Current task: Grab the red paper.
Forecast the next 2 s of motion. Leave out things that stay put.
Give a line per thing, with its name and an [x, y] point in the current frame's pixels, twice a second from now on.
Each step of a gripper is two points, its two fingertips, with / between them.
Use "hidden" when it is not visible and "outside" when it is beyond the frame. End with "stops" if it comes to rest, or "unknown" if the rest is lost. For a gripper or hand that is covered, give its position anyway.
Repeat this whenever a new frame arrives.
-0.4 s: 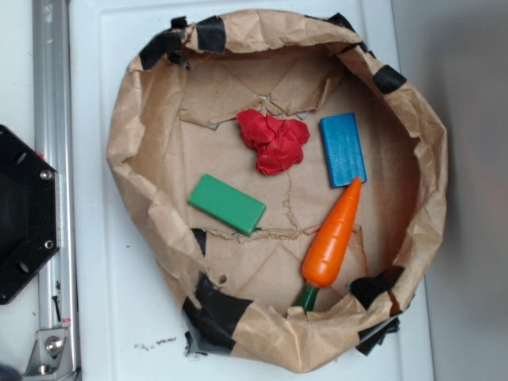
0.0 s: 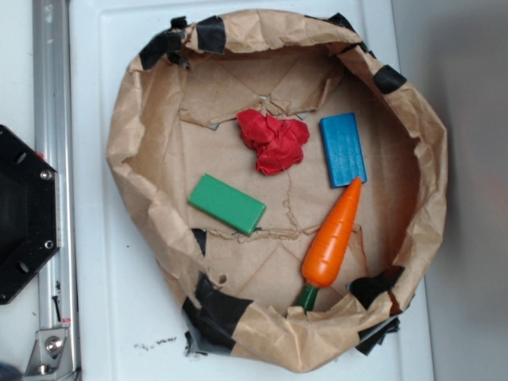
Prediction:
crumpled red paper: [274, 141] [274, 141] [274, 141] [274, 141] [277, 156]
green block: [226, 204] [226, 204] [226, 204] [226, 204] [214, 208]
robot's right gripper: outside [211, 139]/[213, 234] [275, 124]/[282, 199] [269, 86]/[276, 157] [271, 105]/[270, 171]

